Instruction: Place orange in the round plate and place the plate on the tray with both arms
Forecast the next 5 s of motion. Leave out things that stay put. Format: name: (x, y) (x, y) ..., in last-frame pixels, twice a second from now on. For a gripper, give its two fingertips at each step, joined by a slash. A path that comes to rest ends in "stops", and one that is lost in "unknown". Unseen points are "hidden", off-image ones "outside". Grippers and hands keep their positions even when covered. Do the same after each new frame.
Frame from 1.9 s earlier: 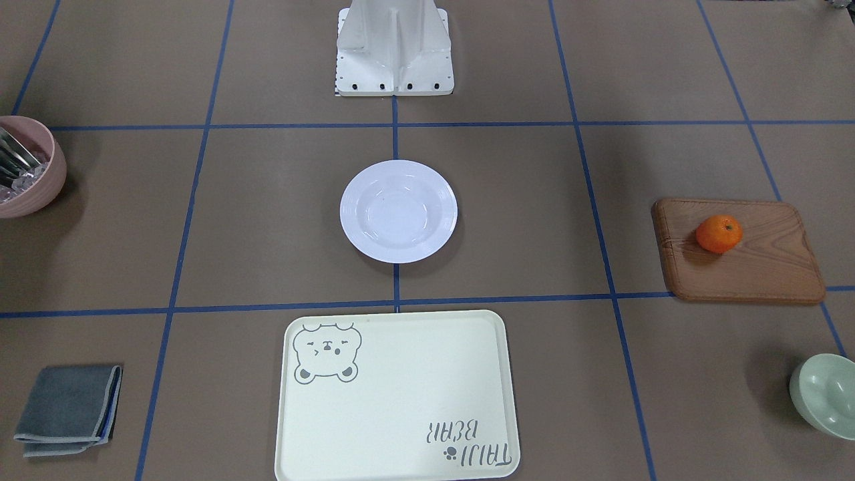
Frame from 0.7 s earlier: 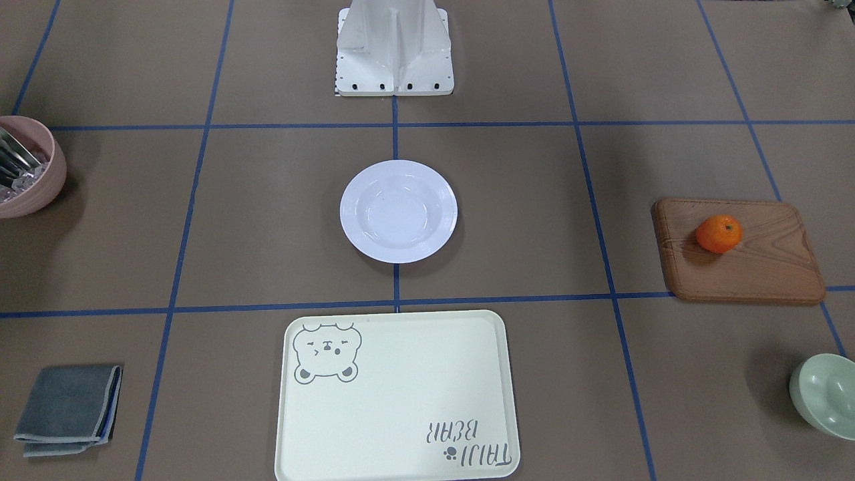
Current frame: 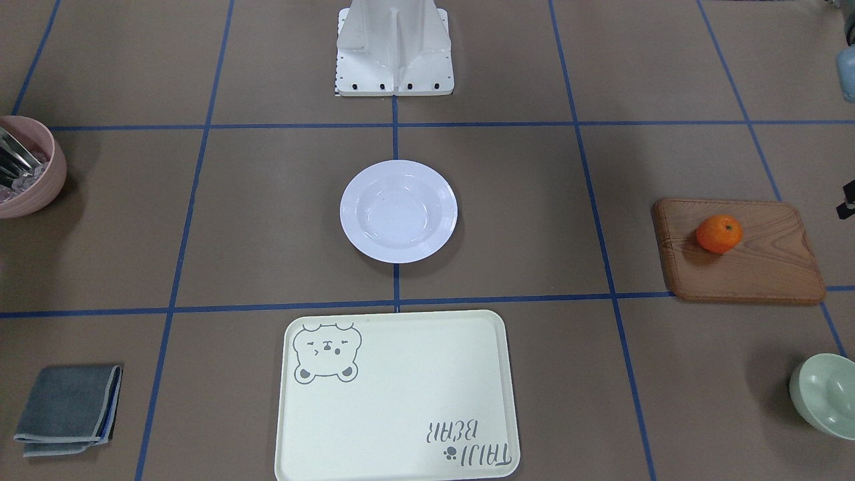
orange: (719, 234) (719, 234) (719, 234) (719, 234) (719, 234) (719, 234) (700, 226) (668, 212) (608, 201) (476, 199) (414, 202)
robot's left gripper: outside/(842, 214) (800, 235)/(751, 234) (764, 236)/(717, 235) (757, 236)/(712, 235) (755, 238)/(710, 237) (745, 238)/(701, 237) (733, 233)/(692, 231) (710, 210)/(675, 209) (611, 190)/(574, 195) (473, 177)/(436, 185) (426, 194)/(392, 203)

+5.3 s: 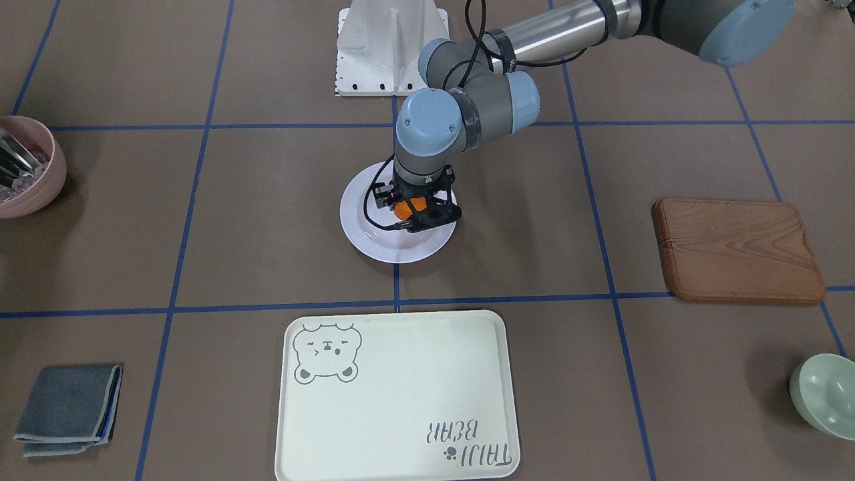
robot's left gripper: (426, 196)/(392, 204) (423, 197)/(390, 205) (422, 202)/(389, 209) (424, 204)/(380, 211) (511, 223)/(463, 226) (644, 250)/(593, 253) (666, 253)/(614, 258) stops
robot's right gripper: outside outside outside outside (55, 218)/(1, 221) (255, 221)/(214, 226) (326, 209)/(299, 215) (348, 199)/(323, 206) (362, 195)/(337, 203) (373, 196)/(348, 203) (382, 201)/(356, 207)

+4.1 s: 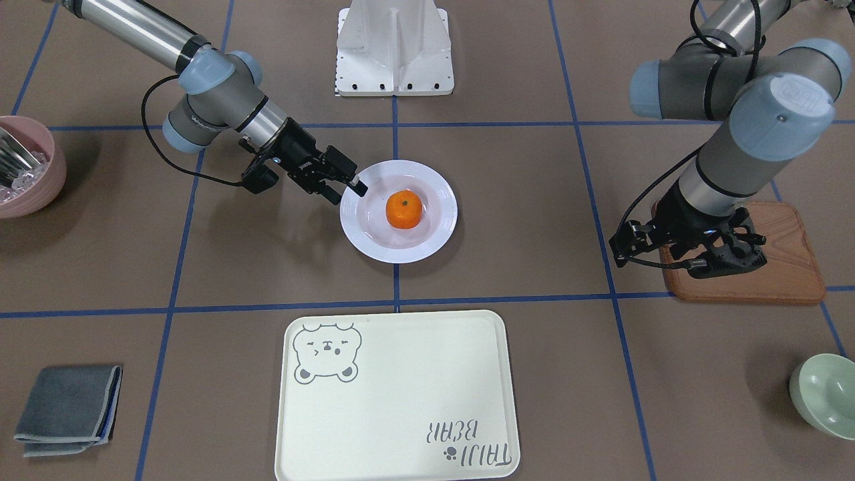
orange: (403, 210) (410, 211) (417, 213) (424, 220) (426, 266) (425, 314) (420, 365) (415, 409) stops
round white plate: (398, 211) (405, 213) (412, 214) (418, 220) (417, 256) (415, 298) (411, 348) (407, 391) stops
robot's left gripper: (670, 256)/(618, 262) (671, 256)/(620, 262) (670, 255)/(619, 262) (671, 255)/(620, 262) (672, 255)/(621, 262) (672, 255)/(621, 262) (672, 255)/(621, 263) (673, 255)/(622, 263) (680, 256)/(628, 263) (768, 254)/(710, 256) outside
robot's right gripper: (365, 194)/(340, 202) (377, 197)/(351, 204) (384, 203)/(359, 209) (392, 208)/(381, 210) (393, 221)/(391, 222) (371, 303)/(369, 303) (372, 362)/(370, 360) (372, 362)/(364, 358) (296, 330)/(251, 320) (89, 287)/(27, 285) outside

